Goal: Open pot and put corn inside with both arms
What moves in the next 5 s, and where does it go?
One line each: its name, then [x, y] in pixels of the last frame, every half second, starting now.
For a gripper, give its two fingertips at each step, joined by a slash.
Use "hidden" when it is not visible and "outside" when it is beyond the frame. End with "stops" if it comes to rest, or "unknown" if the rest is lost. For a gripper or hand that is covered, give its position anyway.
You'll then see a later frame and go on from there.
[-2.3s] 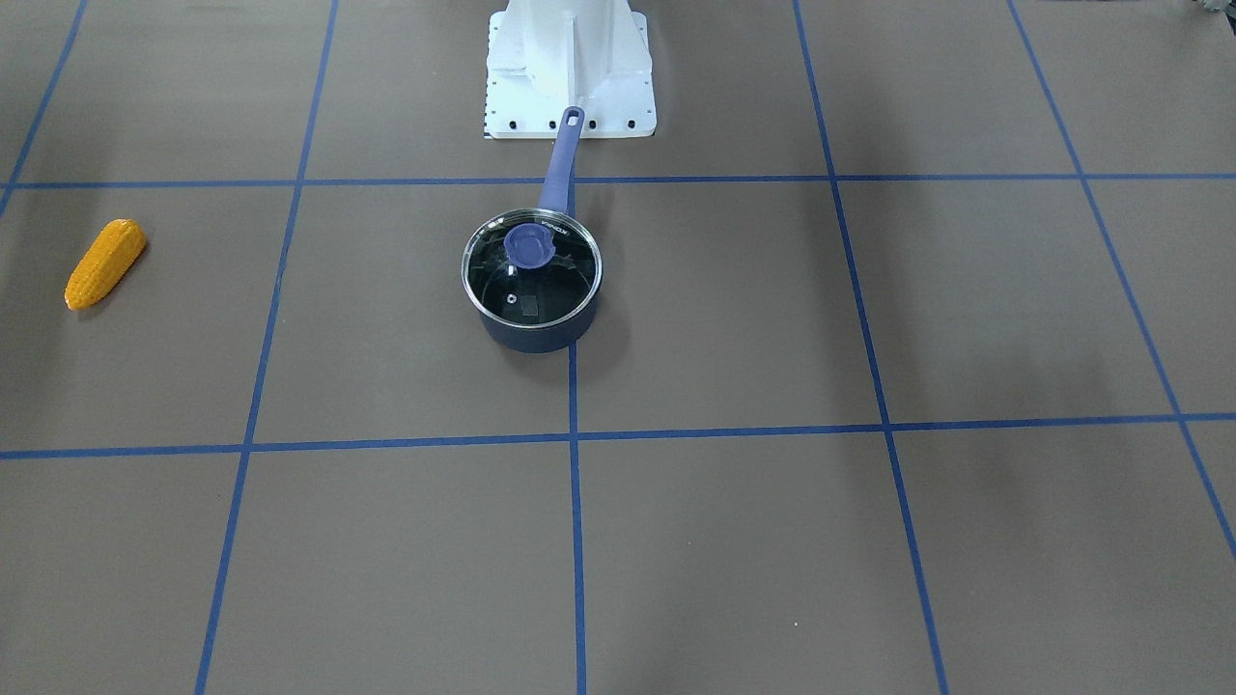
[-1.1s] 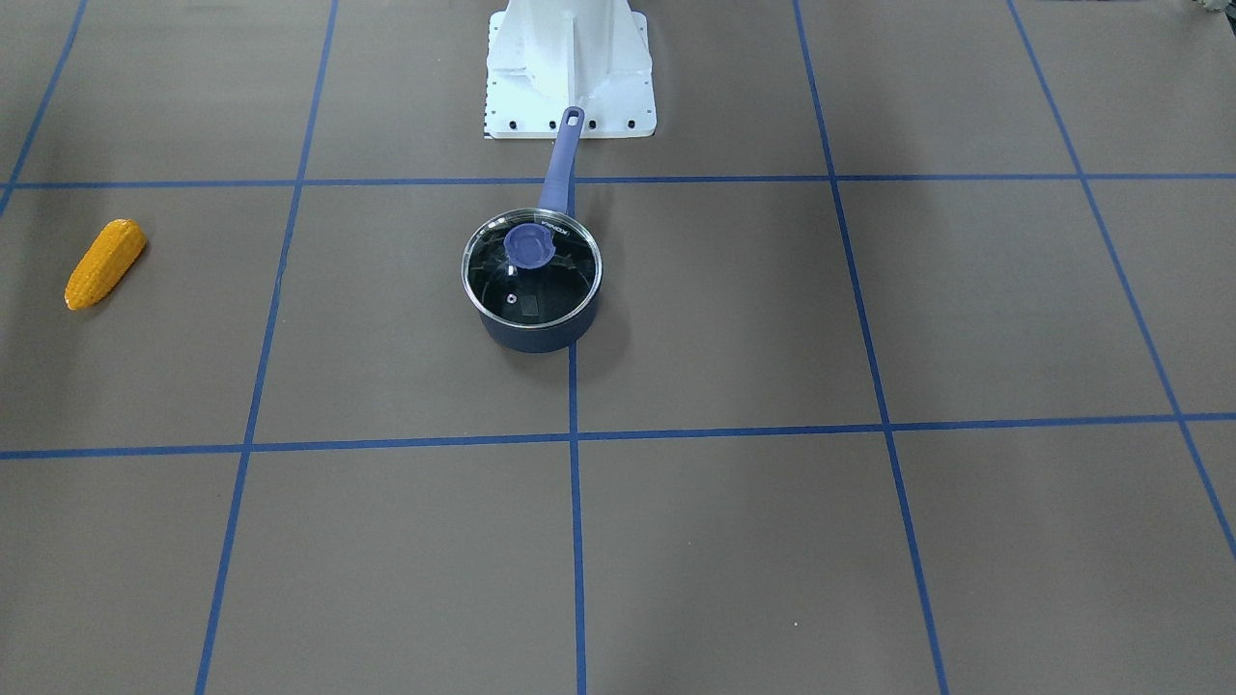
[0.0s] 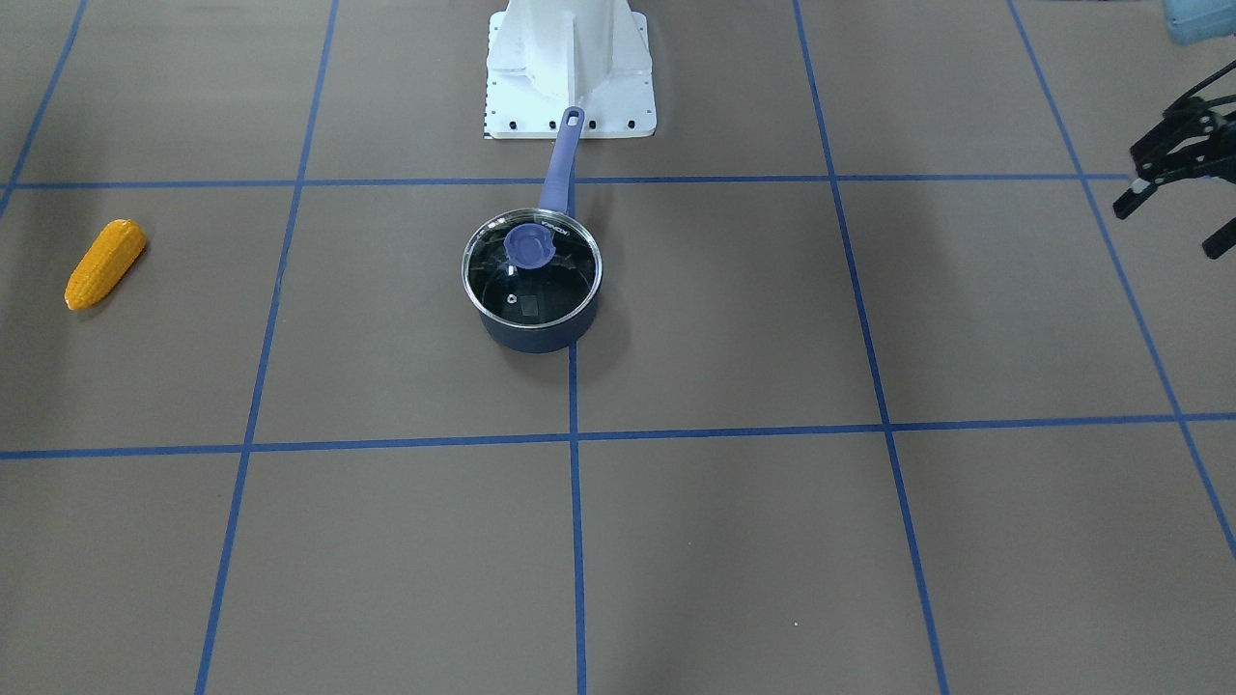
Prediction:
glass lid with blue knob: [531, 266] [531, 266] [531, 266] [531, 266] [531, 266] [531, 266] [529, 263] [560, 251] [683, 221] [809, 205] [933, 192]
robot's left gripper: [1203, 253]/[1120, 216] [947, 280]/[865, 263] [715, 254]/[636, 256] [583, 248]/[508, 260] [560, 237]/[490, 253] [561, 241]/[496, 257] [551, 247]/[507, 258] [557, 222]/[511, 229] [702, 198]/[654, 196] [879, 190]/[830, 181] [963, 183]/[918, 168]

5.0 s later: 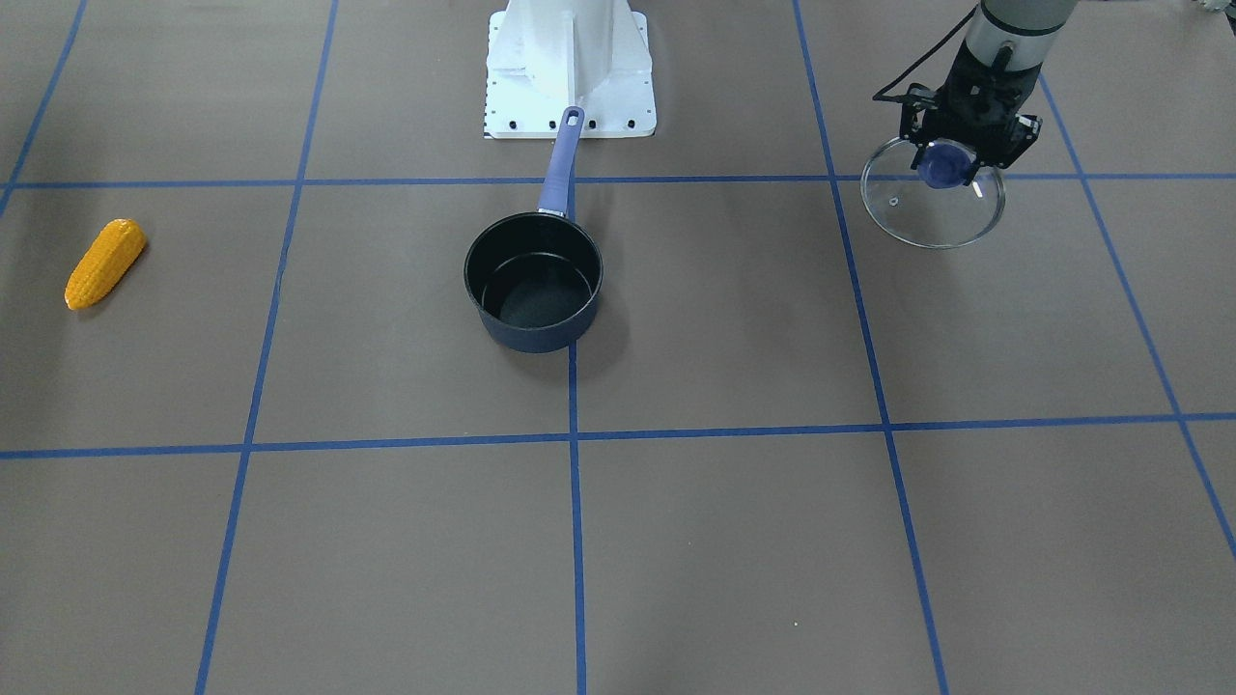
glass lid with blue knob: [933, 191] [955, 231] [974, 268] [966, 279] stops
yellow corn cob: [106, 263] [106, 263] [106, 263] [106, 263] [106, 263] [106, 263] [106, 263] [106, 263] [106, 263] [106, 263] [132, 271]
robot's left gripper: [962, 183]/[916, 168] [1000, 223]/[958, 204] [1001, 267]/[963, 247] [1002, 276]/[959, 253] [1030, 279]/[967, 249] [1177, 258]/[1105, 239] outside/[1209, 208] outside stops
robot's right gripper: outside outside outside outside outside outside outside [5, 296]/outside [66, 279]/outside [109, 283]/[41, 279] [126, 287]/[72, 284]

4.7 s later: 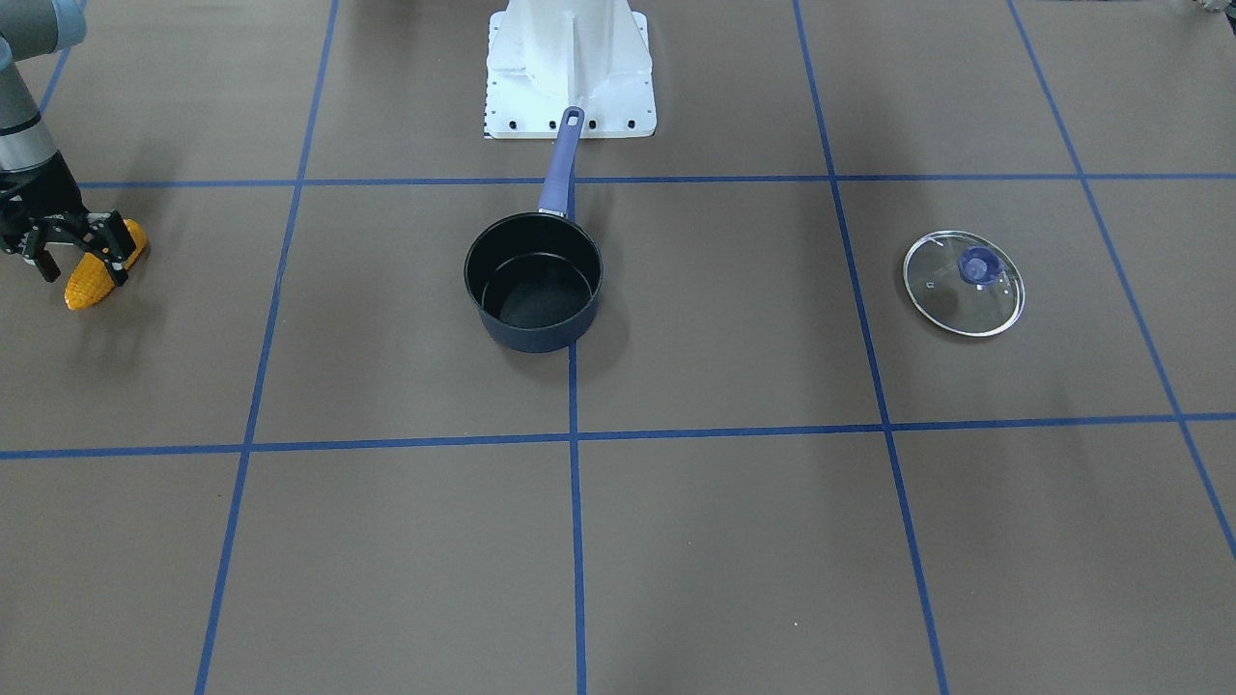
yellow corn cob: [106, 263] [152, 278] [198, 293] [267, 300] [390, 290] [513, 279] [532, 283] stops
robot's right gripper: [122, 285]/[56, 281] [124, 289]/[93, 288] [183, 298]/[156, 301] [286, 328]/[259, 332] [456, 319]/[427, 319] [538, 292]/[503, 292] [550, 298]/[480, 298] [394, 397]/[309, 402] [72, 414]/outside outside outside

